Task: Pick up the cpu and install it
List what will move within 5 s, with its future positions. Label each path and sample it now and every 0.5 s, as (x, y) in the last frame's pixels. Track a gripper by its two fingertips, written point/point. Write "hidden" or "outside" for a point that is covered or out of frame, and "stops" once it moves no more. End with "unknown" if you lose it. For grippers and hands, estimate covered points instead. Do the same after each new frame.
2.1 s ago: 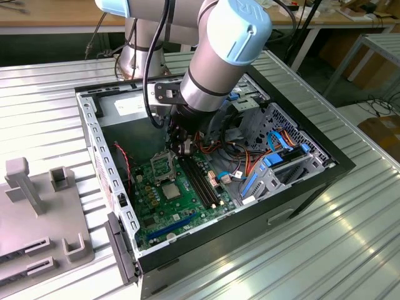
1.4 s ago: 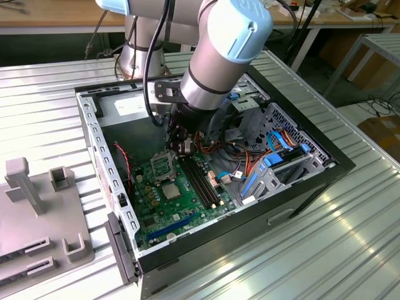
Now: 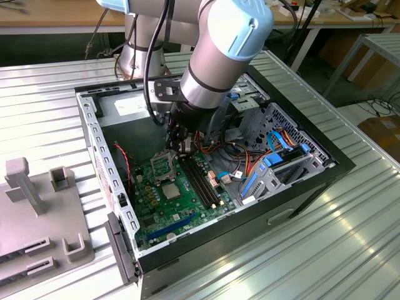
metal CPU socket retention bracket: (162, 167) (162, 167) (163, 167) (163, 167) (163, 167) (163, 168) (163, 168) (163, 169) (167, 182) (170, 191) (170, 191)

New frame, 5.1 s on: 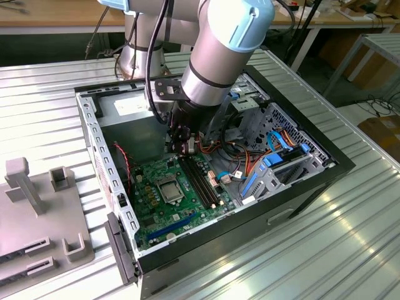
gripper: (172, 151)/(173, 151) (173, 151)/(173, 151) (173, 151)/(173, 151) (174, 152)/(174, 153) (176, 158)/(176, 158) (177, 162)/(177, 162) (178, 163)/(178, 163) (178, 163)/(178, 164) (179, 165)/(179, 165) (181, 169)/(181, 169) (180, 171)/(180, 172)

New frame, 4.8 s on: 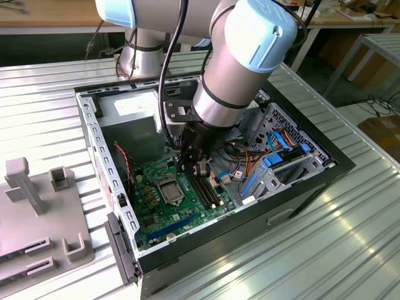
gripper: (181, 170)/(181, 171) (175, 173)/(175, 173) (173, 175)/(173, 175) (173, 175)/(173, 175) (173, 176)/(173, 176) (173, 176)/(173, 176) (173, 176)/(173, 177) (174, 177)/(174, 177) (174, 177)/(174, 178) (180, 175)/(180, 176) (196, 170)/(196, 171)

